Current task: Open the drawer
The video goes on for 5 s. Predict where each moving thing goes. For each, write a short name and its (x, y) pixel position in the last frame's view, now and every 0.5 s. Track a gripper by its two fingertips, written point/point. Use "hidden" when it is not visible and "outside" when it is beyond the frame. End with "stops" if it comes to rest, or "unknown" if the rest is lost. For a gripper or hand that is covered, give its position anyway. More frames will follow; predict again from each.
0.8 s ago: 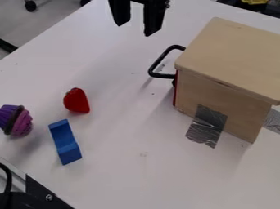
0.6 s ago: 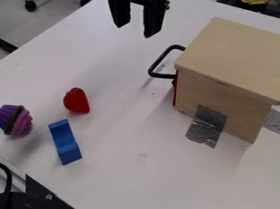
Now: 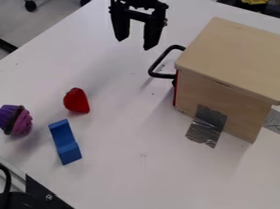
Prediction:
wooden drawer with red front: (224, 82) (224, 82) (224, 82) (224, 82) (224, 82) (224, 82) (224, 81) (224, 80) (224, 78) (217, 73) (207, 69)
black robot gripper: (120, 41)/(147, 50) (119, 54)/(146, 64) (121, 57)/(148, 67) (123, 61)/(150, 71) (126, 64)/(154, 72) (131, 67)/(159, 74) (137, 68)/(162, 73) (146, 66)/(162, 70) (155, 64)/(162, 66) (152, 54)/(159, 57) (142, 46)/(150, 49)

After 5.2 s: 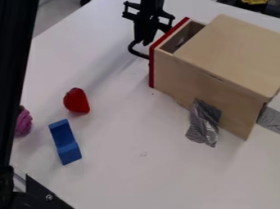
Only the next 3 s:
wooden drawer with red front: (203, 69) (197, 70) (191, 70) (185, 69) (180, 69) (174, 65) (170, 63)
black robot gripper: (138, 42)/(145, 45) (131, 43)/(138, 46) (124, 44)/(131, 48) (117, 46)/(124, 50) (109, 48)/(116, 51) (105, 42)/(112, 45) (103, 38)/(110, 41)

